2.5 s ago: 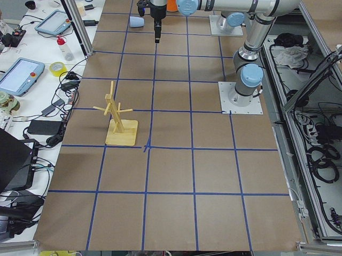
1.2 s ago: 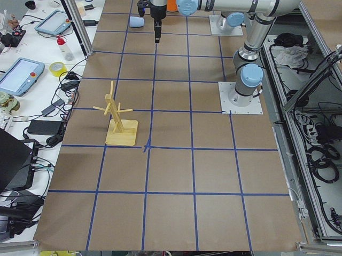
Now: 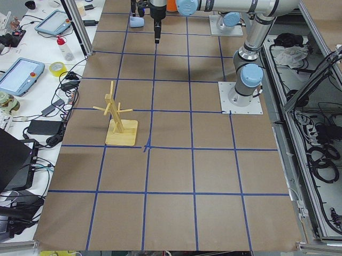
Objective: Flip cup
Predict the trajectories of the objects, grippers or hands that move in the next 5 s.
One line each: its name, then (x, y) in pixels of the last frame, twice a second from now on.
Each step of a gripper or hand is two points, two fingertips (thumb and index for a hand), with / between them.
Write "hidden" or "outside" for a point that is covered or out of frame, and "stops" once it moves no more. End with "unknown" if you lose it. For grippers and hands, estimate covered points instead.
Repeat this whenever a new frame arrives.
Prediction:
light blue cup: (137, 22) (137, 22) (137, 26) (136, 30) (136, 35) (139, 45) (142, 54) (144, 55) (147, 56) stops
robot's right gripper: (134, 17)/(135, 10) (135, 24)/(136, 18) (135, 28)/(135, 22) (134, 28)/(133, 23) (136, 39)/(132, 33) (143, 52)/(135, 48) (147, 58)/(137, 56) (153, 61)/(143, 60) (155, 60)/(143, 59) (153, 53)/(140, 52) (152, 33)/(139, 29)

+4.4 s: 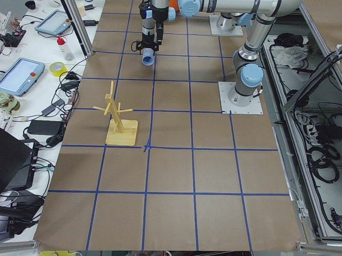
human hand: (17, 22)/(16, 18) (17, 22)/(16, 18) (17, 22)/(15, 17) outside outside outside outside outside outside outside (25, 7)/(30, 3)
robot's left gripper: (159, 45)/(159, 35) (161, 48)/(160, 37) (154, 50)/(153, 35) (150, 54)/(150, 39) (148, 60)/(147, 46) (146, 65)/(145, 52) (148, 62)/(146, 49) (149, 57)/(146, 45) (147, 53)/(146, 48) (146, 48)/(145, 47) (138, 44)/(138, 43)
robot's right gripper: (153, 56)/(141, 55) (151, 38)/(139, 35) (156, 11)/(145, 6) outside stops

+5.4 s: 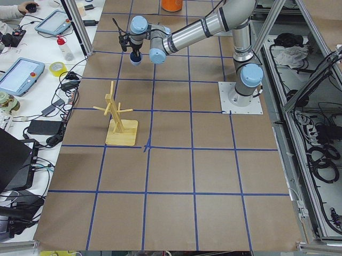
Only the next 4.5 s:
light blue cup: (136, 58) (131, 69) (126, 80) (124, 86) stops
human hand: (28, 11)/(38, 5) (28, 12)/(39, 7) (29, 13)/(41, 8) (27, 15)/(37, 11) (23, 18)/(29, 13) (21, 20)/(24, 15) stops
robot's left gripper: (134, 54)/(134, 53) (131, 70)/(131, 69) (126, 79)/(126, 79) (127, 81)/(128, 80) (127, 82)/(128, 81) (128, 84)/(129, 82) (129, 82)/(132, 75) (138, 63)/(141, 53) (153, 42)/(153, 32) (155, 39)/(155, 29)

